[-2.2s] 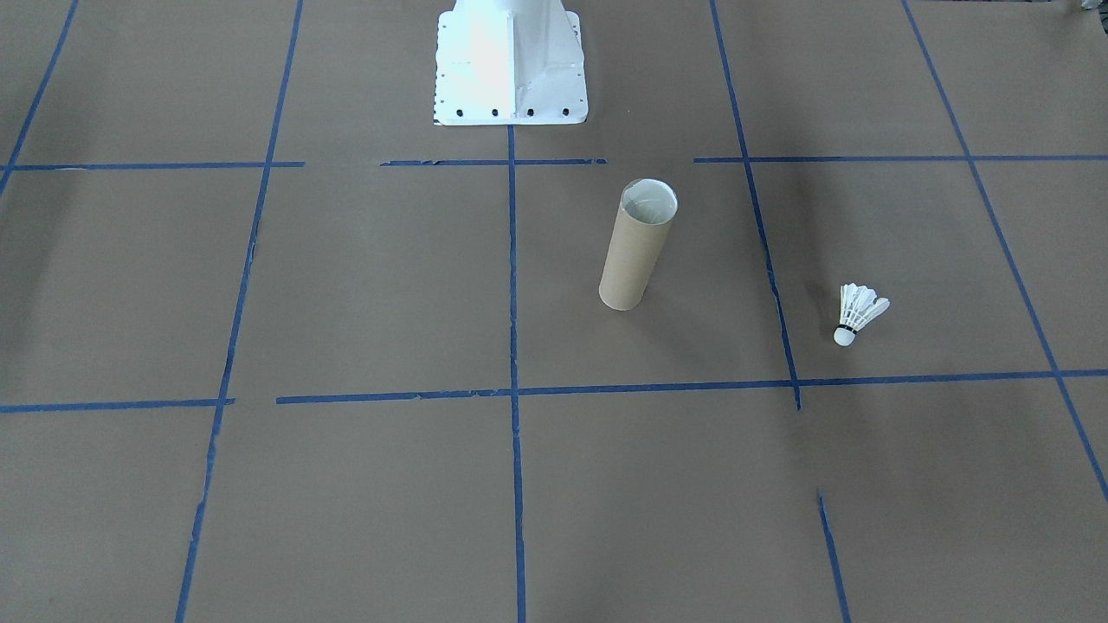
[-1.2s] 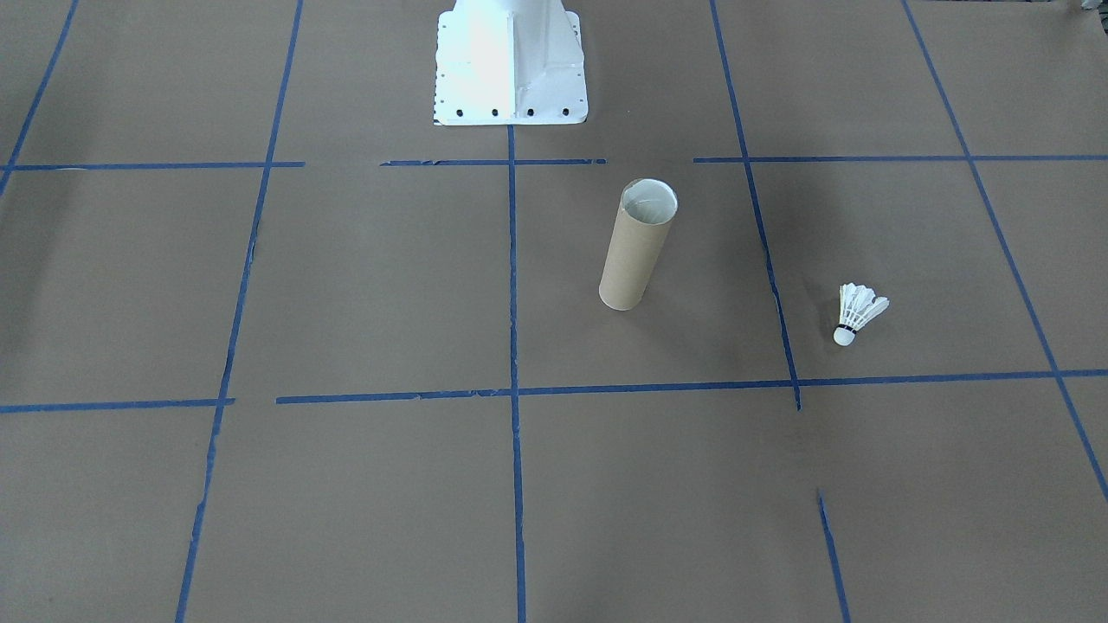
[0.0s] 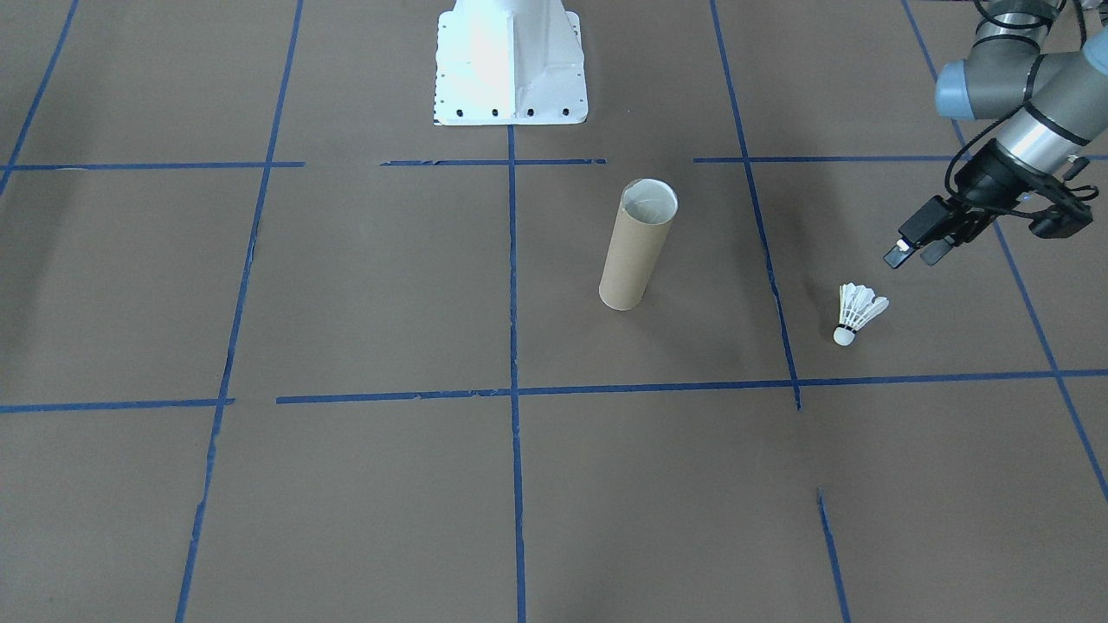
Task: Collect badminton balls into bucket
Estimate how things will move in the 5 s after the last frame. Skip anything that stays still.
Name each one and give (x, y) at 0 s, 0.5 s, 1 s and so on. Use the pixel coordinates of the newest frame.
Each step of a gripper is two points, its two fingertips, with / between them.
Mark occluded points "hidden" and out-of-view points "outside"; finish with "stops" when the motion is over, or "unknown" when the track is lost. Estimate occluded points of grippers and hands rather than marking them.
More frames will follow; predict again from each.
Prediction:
white feather shuttlecock: (857, 311) (857, 311) (857, 312) (858, 313) (860, 314) (860, 290) (860, 247) (859, 203) (837, 158) (795, 111) (758, 95)
black robot gripper: (892, 263)/(928, 260) (875, 276)/(905, 270) (858, 288)/(882, 281) (855, 299)/(874, 292) (852, 310)/(866, 303) (851, 290)/(863, 282) (852, 246)/(865, 238) (853, 202)/(867, 194) (828, 154)/(841, 146) (779, 103)/(792, 95) (737, 89)/(749, 79)

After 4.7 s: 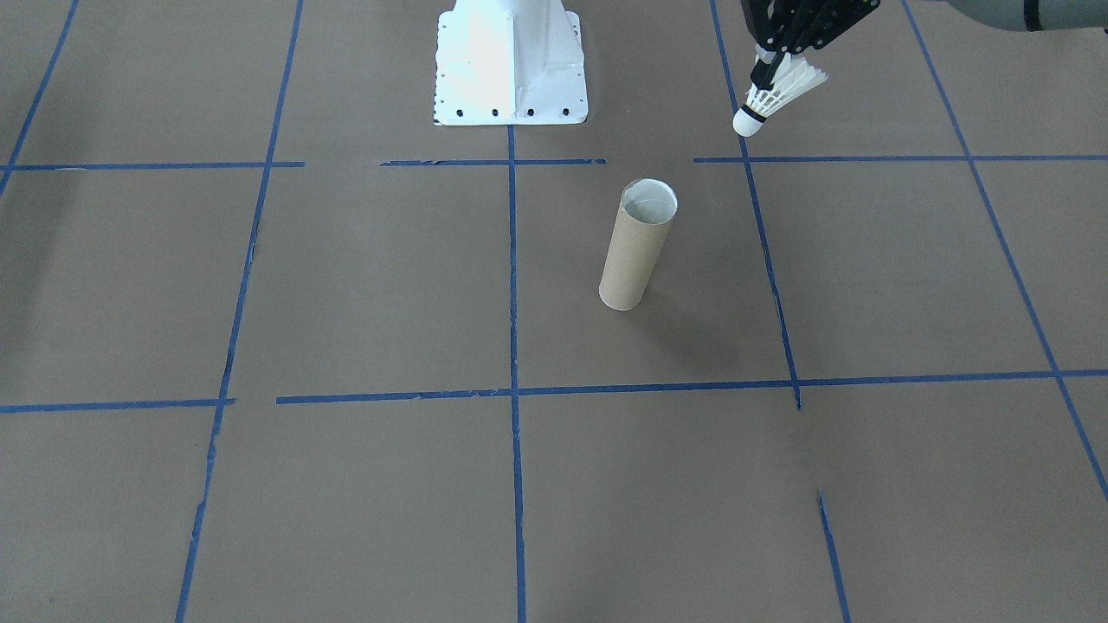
white feather shuttlecock: (779, 92) (745, 97) (710, 103) (694, 123) (682, 141) (667, 151) (655, 164) (651, 189) (649, 201) stops
black robot gripper: (760, 83)/(772, 74) (722, 93)/(734, 82) (685, 103)/(695, 90) (667, 126)/(678, 112) (654, 146)/(667, 130) (641, 155)/(656, 141) (627, 163)/(650, 151) (614, 166)/(662, 163) (640, 181)/(715, 186) (701, 205)/(803, 219) (805, 234)/(906, 253)

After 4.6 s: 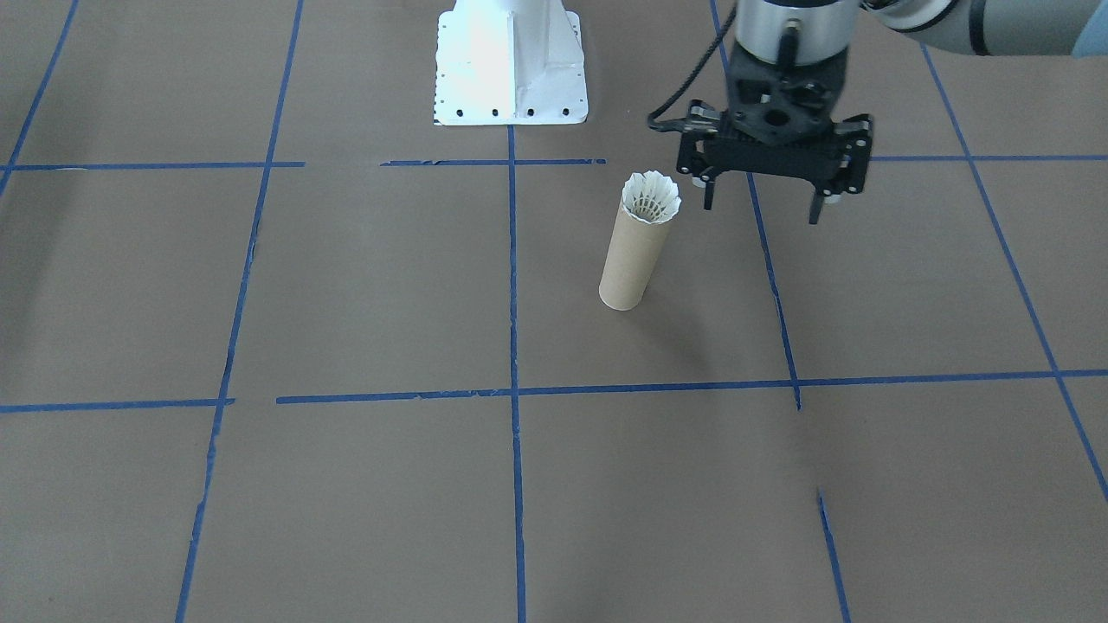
black robot gripper: (708, 208)/(814, 223) (818, 238)/(919, 257) (928, 268)/(1024, 291) outside outside outside outside outside outside outside outside

